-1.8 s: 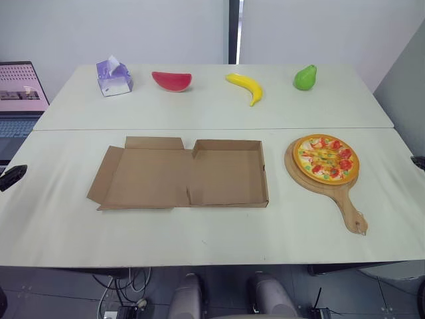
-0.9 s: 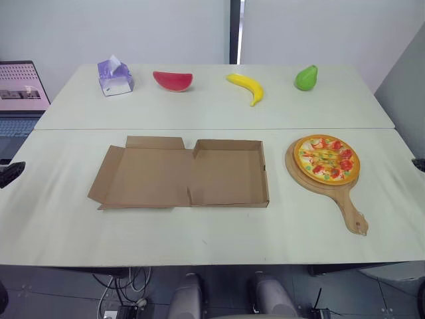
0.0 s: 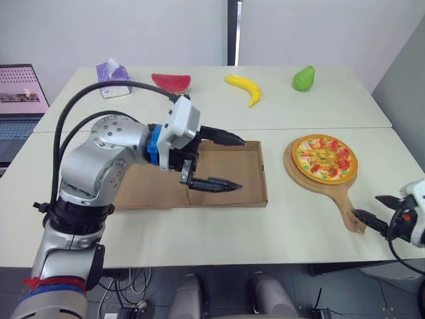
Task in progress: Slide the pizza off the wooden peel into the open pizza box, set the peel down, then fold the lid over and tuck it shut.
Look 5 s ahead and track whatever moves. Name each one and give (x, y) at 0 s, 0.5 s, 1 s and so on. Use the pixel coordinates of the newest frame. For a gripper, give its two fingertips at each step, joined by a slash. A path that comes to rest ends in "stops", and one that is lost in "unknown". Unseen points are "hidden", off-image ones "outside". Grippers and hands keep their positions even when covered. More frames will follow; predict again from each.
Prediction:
toy pizza: (326, 159) (329, 161) (320, 154) (309, 120) (252, 110) (226, 118) (228, 156) (230, 177) stops
wooden pizza peel: (325, 175) (328, 177) (321, 171) (311, 138) (256, 122) (232, 117) (234, 117) (263, 123) (308, 133) (333, 156) (327, 163)
left gripper: (245, 142)/(242, 187) (232, 142)/(235, 187) (231, 143)/(238, 189) (201, 132)/(216, 166) (163, 138)/(182, 165) (145, 140)/(166, 166) (145, 138)/(166, 165) (164, 131)/(182, 160) (193, 122)/(207, 153) (212, 116)/(221, 150) (172, 121)/(186, 145)
right gripper: (352, 211)/(375, 197) (331, 202)/(354, 193) (331, 196)/(344, 191) (319, 161)/(332, 157) (281, 148)/(289, 138) (265, 145)/(271, 131) (266, 145)/(272, 130) (287, 150)/(296, 139) (321, 161)/(334, 155) (338, 181)/(354, 177) (321, 144)/(348, 130)

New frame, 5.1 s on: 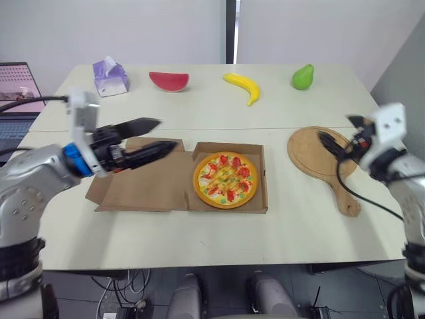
toy pizza: (228, 179) (233, 179) (233, 179) (233, 179) (233, 179) (226, 176) (224, 167) (214, 163) (209, 158) stops
cardboard pizza box: (183, 176) (189, 174) (189, 174) (188, 174) (185, 172) (186, 150) (202, 133) (207, 128) (211, 126) (211, 123) (209, 124)
left gripper: (161, 122)/(178, 144) (82, 199)/(81, 207) (104, 191)/(104, 199) (118, 191)/(119, 197) (116, 196)/(117, 200) (121, 149)/(121, 153) (148, 111)/(148, 114) (163, 90)/(163, 93) (169, 87)/(170, 90) (169, 82)/(169, 86) (167, 83)/(168, 86)
right gripper: (317, 133)/(347, 117) (234, 144)/(241, 111) (229, 151)/(235, 116) (226, 157)/(232, 121) (227, 158)/(232, 122) (251, 145)/(255, 127) (271, 143)/(274, 139) (259, 171)/(260, 168) (248, 178)/(249, 176) (262, 108)/(280, 94) (240, 95)/(264, 83)

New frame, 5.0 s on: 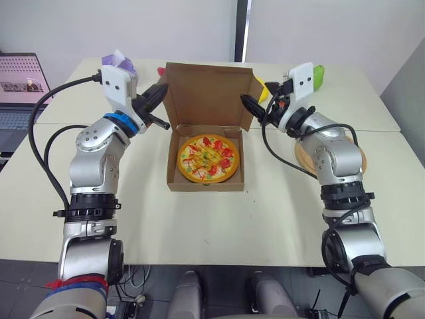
toy pizza: (209, 158) (209, 158) (209, 158) (208, 158) (206, 158) (205, 157) (203, 159) (199, 159) (195, 160) stops
cardboard pizza box: (209, 124) (208, 124) (204, 127) (202, 137) (200, 139) (199, 134) (197, 143) (193, 147) (188, 151) (187, 155) (187, 159)
left gripper: (167, 83)/(168, 86) (167, 85)/(168, 88) (164, 95)/(165, 99) (162, 111)/(163, 115) (161, 112)/(162, 116) (161, 105)/(163, 108) (159, 116)/(161, 119) (151, 122)/(152, 125) (142, 129)/(144, 132) (138, 136)/(141, 139) (138, 144)/(140, 146)
right gripper: (240, 95)/(264, 83) (247, 89)/(261, 85) (243, 89)/(251, 88) (236, 101)/(242, 100) (233, 104)/(239, 103) (232, 97)/(237, 96) (231, 108)/(236, 106) (227, 115)/(232, 113) (224, 122)/(228, 120) (225, 139)/(232, 132) (230, 163)/(240, 147)

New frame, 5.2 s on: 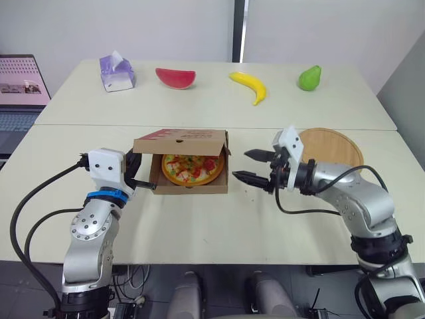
left gripper: (137, 147)/(140, 150) (139, 156)/(142, 159) (141, 166)/(158, 173) (143, 158)/(150, 162) (145, 156)/(146, 158) (146, 162)/(147, 165) (147, 169)/(148, 172) (152, 168)/(152, 171) (163, 156)/(163, 159) (168, 153)/(168, 156) (171, 158)/(171, 161)
right gripper: (232, 173)/(244, 154) (218, 124)/(219, 122) (209, 144)/(209, 142) (210, 150)/(210, 147) (214, 155)/(215, 151) (221, 158)/(223, 152) (229, 160)/(231, 154) (229, 167)/(232, 154) (218, 180)/(220, 153) (212, 180)/(216, 147) (214, 185)/(217, 153)

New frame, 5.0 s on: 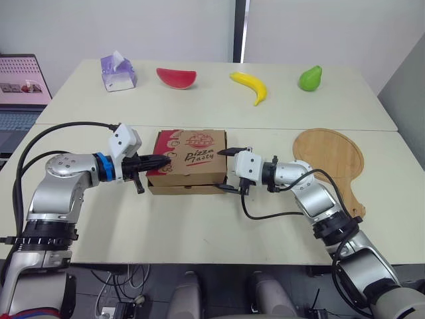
left gripper: (171, 158)/(171, 161) (171, 158)/(171, 162) (171, 158)/(171, 162) (171, 158)/(171, 161) (171, 158)/(171, 161) (172, 159)/(172, 163) (171, 161)/(171, 165) (171, 161)/(171, 164) (171, 162)/(171, 164) (169, 170)/(169, 173) (168, 178)/(168, 181)
right gripper: (214, 185)/(217, 153) (227, 179)/(229, 156) (234, 172)/(236, 164) (225, 168)/(225, 165) (227, 157)/(227, 154) (212, 166)/(213, 163) (216, 176)/(217, 173) (222, 186)/(222, 183) (220, 180)/(220, 178) stops

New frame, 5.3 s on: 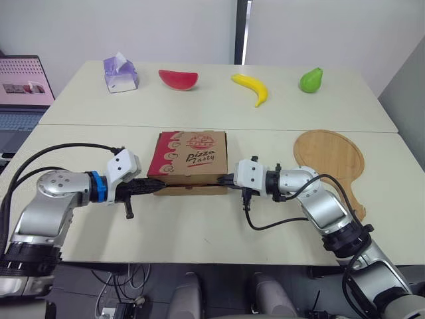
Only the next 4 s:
cardboard pizza box: (189, 164) (188, 164) (189, 164) (189, 164) (189, 164) (189, 164) (201, 175) (211, 182) (212, 183)
left gripper: (167, 183)/(167, 186) (169, 184)/(169, 187) (163, 174)/(163, 177) (159, 164)/(159, 167) (153, 162)/(153, 164) (150, 163)/(150, 166) (165, 181)/(165, 185) (167, 190)/(167, 193) (163, 191)/(163, 194)
right gripper: (216, 181)/(217, 178) (215, 179)/(215, 176) (215, 175)/(216, 172) (215, 175)/(215, 173) (219, 163)/(220, 161) (226, 163)/(227, 161) (240, 185)/(240, 182) (254, 191)/(255, 188) (261, 189)/(262, 187)

